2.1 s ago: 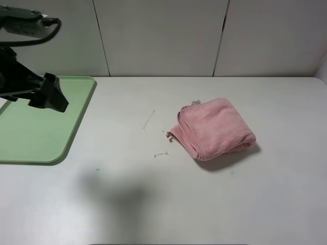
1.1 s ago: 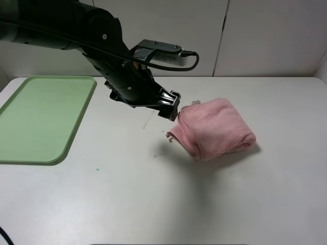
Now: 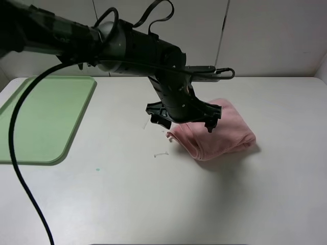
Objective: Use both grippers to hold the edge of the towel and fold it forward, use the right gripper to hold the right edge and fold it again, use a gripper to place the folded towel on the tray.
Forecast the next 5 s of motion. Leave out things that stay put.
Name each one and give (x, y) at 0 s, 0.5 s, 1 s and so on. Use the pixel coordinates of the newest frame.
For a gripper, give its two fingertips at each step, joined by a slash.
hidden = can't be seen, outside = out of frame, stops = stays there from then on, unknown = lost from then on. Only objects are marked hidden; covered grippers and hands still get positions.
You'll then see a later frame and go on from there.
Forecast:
pink folded towel: (213, 129) (213, 129) (214, 129) (216, 129) (203, 129) (189, 129) (175, 129) (148, 115) (126, 103) (88, 95) (59, 98)
left gripper: (169, 129)/(210, 132) (176, 134)/(216, 133) (181, 137)/(219, 136) (192, 136)/(208, 135) (181, 130)/(194, 130) (170, 124)/(180, 125) (159, 118)/(166, 119) (136, 101)/(144, 103) (114, 90)/(121, 92) (74, 83)/(81, 85) (44, 87)/(52, 89)

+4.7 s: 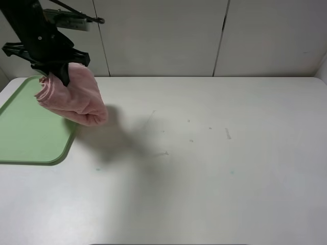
pink folded towel: (73, 96) (52, 100) (38, 104) (44, 107) (42, 109) (40, 109) stops
left gripper: (59, 84)/(66, 86) (36, 90)/(43, 92) (21, 95)/(28, 97) (29, 99)/(37, 101) (17, 100)/(48, 99) (3, 87)/(46, 88) (0, 82)/(34, 86) (0, 84)/(17, 89) outside outside outside

